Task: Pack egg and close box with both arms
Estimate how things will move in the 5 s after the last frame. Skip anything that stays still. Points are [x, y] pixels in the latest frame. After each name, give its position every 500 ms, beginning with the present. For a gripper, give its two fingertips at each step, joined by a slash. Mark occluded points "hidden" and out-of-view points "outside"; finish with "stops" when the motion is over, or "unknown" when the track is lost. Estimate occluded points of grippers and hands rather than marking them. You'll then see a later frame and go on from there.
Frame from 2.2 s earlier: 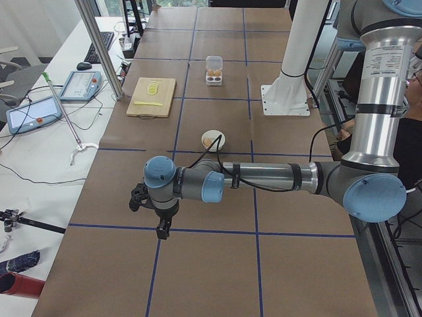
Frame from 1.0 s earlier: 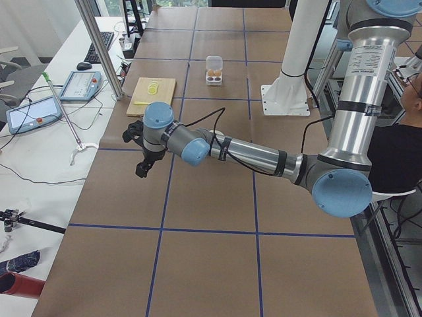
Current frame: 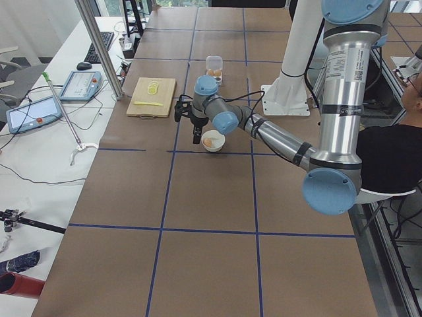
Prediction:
robot's left gripper: [196, 144]/[198, 127] [207, 141]/[207, 128] [206, 141]/[206, 130] [208, 144]/[208, 132] [209, 146]/[209, 135] [210, 148]/[210, 137] stops

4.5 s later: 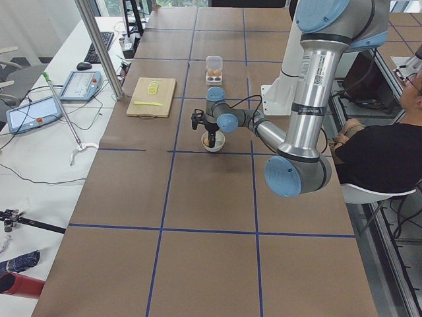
brown egg: [207, 141] [207, 142] [205, 138] [203, 125] [200, 112] [198, 98] [200, 84] [206, 78] [212, 73] [211, 75] [211, 76]
robot's left gripper: [211, 149]/[210, 139] [210, 150]/[210, 140] [209, 150]/[208, 141] [207, 145]/[207, 136] [205, 134]/[205, 125] [201, 103]/[200, 93] [208, 84]/[207, 74] [216, 75]/[215, 66] [217, 77]/[217, 67] [216, 77]/[215, 63] [210, 81]/[209, 66]

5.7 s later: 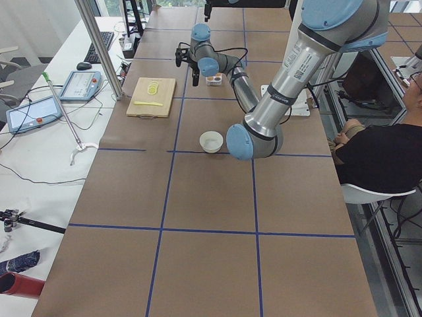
robot's left gripper: [193, 87]/[194, 73] [169, 96]/[172, 81] [155, 113]/[162, 99] [154, 120]/[162, 106] [153, 139]/[162, 125] [141, 164]/[152, 148] [147, 192]/[159, 173] [158, 222]/[170, 201] [161, 241]/[173, 218] [173, 242]/[179, 218] [180, 238]/[185, 214]
robot's right gripper: [207, 25]/[209, 22] [217, 42]/[218, 41] [220, 61]/[220, 61] [214, 74]/[214, 74] [208, 70]/[209, 68] [191, 40]/[191, 35] [195, 12]/[193, 7] [205, 5]/outside [209, 8]/[207, 3] [212, 9]/[211, 4] [213, 7]/[212, 3]

